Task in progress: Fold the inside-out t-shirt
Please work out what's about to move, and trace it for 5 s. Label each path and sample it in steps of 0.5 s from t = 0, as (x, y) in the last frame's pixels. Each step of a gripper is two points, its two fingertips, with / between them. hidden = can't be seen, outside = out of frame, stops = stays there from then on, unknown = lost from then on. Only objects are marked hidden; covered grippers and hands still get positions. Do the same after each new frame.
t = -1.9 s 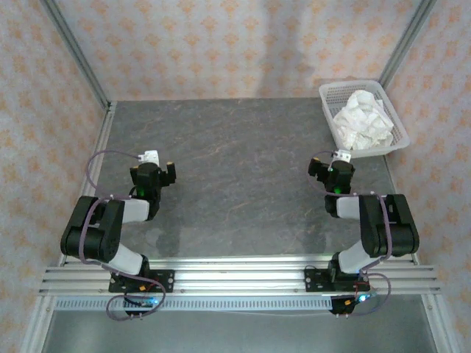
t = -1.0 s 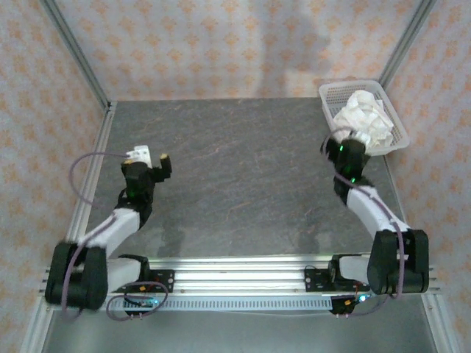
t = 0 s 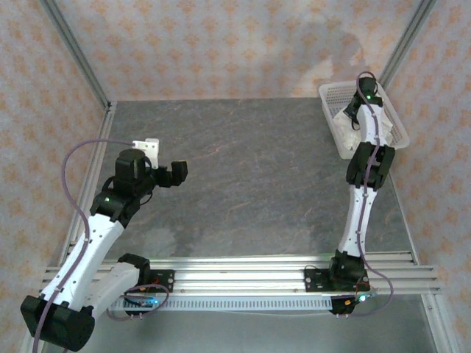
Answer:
white t-shirt: (363, 123) (358, 110) (328, 110) (270, 207) (267, 207) (266, 204) (260, 193) (244, 188) (233, 184) (229, 180) (227, 176)
robot's left gripper: (155, 160)/(183, 163) (155, 159)/(181, 159) (156, 153)/(183, 152) (172, 163)/(196, 161) (217, 215)/(236, 218) (237, 226)/(237, 226) (231, 166)/(231, 166) (201, 158)/(201, 158) (183, 157)/(183, 157) (185, 164)/(185, 164) (180, 163)/(180, 163)
robot's right gripper: (357, 116)/(357, 116) (359, 40)/(359, 40) outside (240, 116)/(253, 121) (294, 148)/(309, 156) (300, 151)/(317, 159) (266, 169)/(284, 166) (258, 206)/(278, 200) (292, 189)/(293, 189) (217, 186)/(234, 182) (223, 182)/(223, 182)

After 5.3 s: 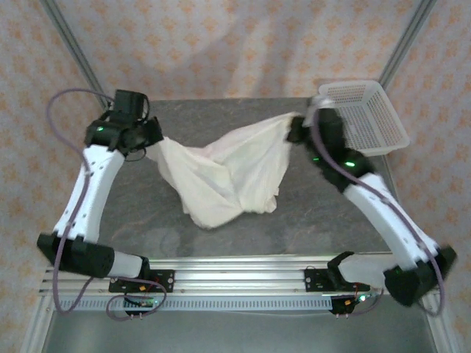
white t-shirt: (225, 174) (221, 170) (217, 166) (218, 169) (221, 175) (220, 173) (227, 171) (237, 169) (244, 165) (241, 157) (243, 160)
robot's left gripper: (153, 135)/(153, 135) (111, 92)/(111, 92) (110, 51)/(110, 51) (172, 126)/(172, 126) (152, 123)/(152, 123) (147, 127)/(147, 127) (147, 145)/(158, 142) (169, 191)/(176, 188) (177, 197)/(187, 191) (175, 150)/(175, 150) (128, 103)/(128, 103)
robot's right gripper: (292, 119)/(292, 119) (354, 84)/(354, 84) (350, 102)/(350, 102) (314, 154)/(323, 158) (241, 218)/(260, 214) (254, 226)/(254, 226) (297, 188)/(297, 188) (296, 182)/(296, 182) (295, 181)/(295, 181) (307, 147)/(307, 147) (367, 128)/(367, 128)

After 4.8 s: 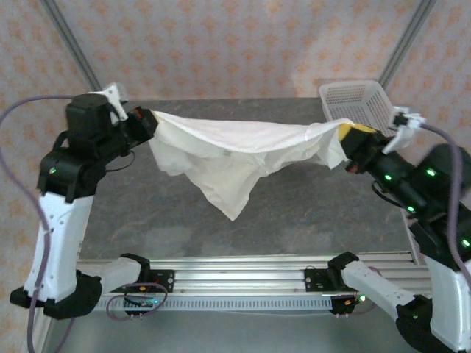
white t-shirt: (239, 152) (241, 171) (233, 187) (226, 195) (226, 195) (230, 180) (230, 180) (230, 179) (227, 178) stops
robot's left gripper: (153, 116)/(153, 116) (114, 84)/(114, 84) (174, 112)/(189, 104) (173, 137)/(192, 130) (172, 160)/(195, 153) (175, 167)/(197, 162) (176, 146)/(195, 142) (188, 147)/(190, 146) (153, 116)/(163, 112) (165, 125)/(183, 118) (228, 208)/(239, 231)
robot's right gripper: (341, 124)/(341, 124) (381, 94)/(381, 94) (307, 101)/(320, 109) (254, 138)/(269, 137) (253, 158)/(254, 158) (257, 78)/(262, 82) (266, 97)/(285, 109) (278, 123)/(299, 135) (277, 125)/(298, 137) (286, 172)/(308, 186) (282, 233)/(300, 245)

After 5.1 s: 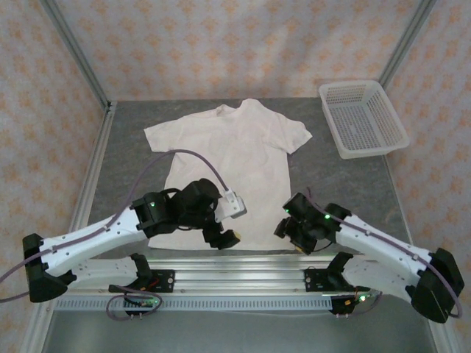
robot's left gripper: (230, 211)/(239, 235) (230, 212)/(239, 237) (230, 215)/(238, 240) (248, 217)/(258, 239) (254, 213)/(264, 229) (234, 218)/(244, 232) (229, 219)/(241, 236) (224, 216)/(230, 223) (229, 212)/(229, 212) (227, 199)/(227, 199) (230, 192)/(230, 192)
robot's right gripper: (280, 235)/(296, 246) (280, 238)/(294, 249) (283, 234)/(283, 234) (282, 215)/(282, 215) (284, 212)/(284, 212) (285, 212)/(285, 212) (285, 212)/(285, 212) (286, 212)/(286, 212) (296, 213)/(303, 219) (242, 221)/(246, 219) (229, 203)/(229, 203)

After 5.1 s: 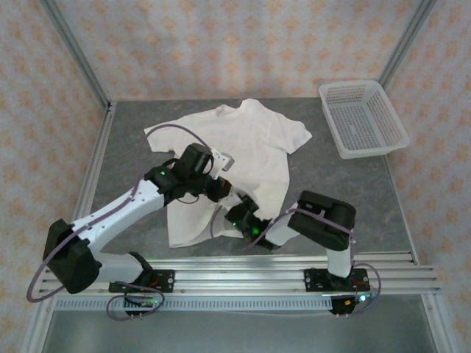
white t-shirt: (227, 171) (231, 163) (237, 165) (248, 175) (266, 193) (271, 202) (260, 195) (253, 187) (248, 177) (249, 185) (247, 182)
robot's left gripper: (231, 188)/(231, 188) (239, 165)/(239, 165) (249, 159)/(249, 159) (302, 155)/(302, 155) (325, 186)/(325, 186) (315, 190)/(315, 190) (246, 103)/(247, 103) (201, 158)/(201, 158) (182, 166)/(182, 166) (162, 154)/(186, 146) (239, 166)/(257, 168)
robot's right gripper: (234, 194)/(234, 194) (234, 179)/(234, 179) (248, 163)/(248, 163) (238, 162)/(238, 162) (239, 175)/(240, 175) (240, 186)/(260, 182) (248, 201)/(248, 201) (260, 181)/(260, 181) (275, 145)/(275, 145) (270, 137)/(270, 137) (262, 136)/(262, 136)

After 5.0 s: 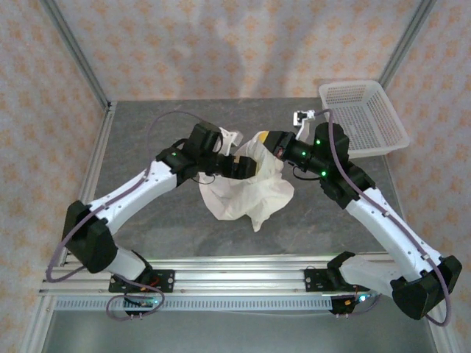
white t-shirt: (247, 182) (236, 179) (231, 193) (234, 196) (230, 196) (235, 199) (238, 198) (242, 198) (244, 200) (241, 203) (239, 207)
robot's left gripper: (240, 167)/(256, 169) (222, 139)/(222, 139) (221, 165)/(221, 165) (218, 183)/(218, 183) (184, 177)/(184, 177) (174, 170)/(192, 171) (211, 179)/(230, 188) (231, 171)/(231, 171) (235, 172)/(235, 172) (237, 172)/(237, 172) (209, 167)/(216, 170)
robot's right gripper: (262, 137)/(262, 137) (276, 193)/(276, 193) (263, 190)/(280, 184) (233, 184)/(244, 165) (246, 173)/(247, 173) (239, 169)/(239, 168) (239, 163)/(240, 163) (252, 165)/(256, 165) (258, 187)/(273, 179) (251, 187)/(256, 181) (251, 190)/(251, 190)

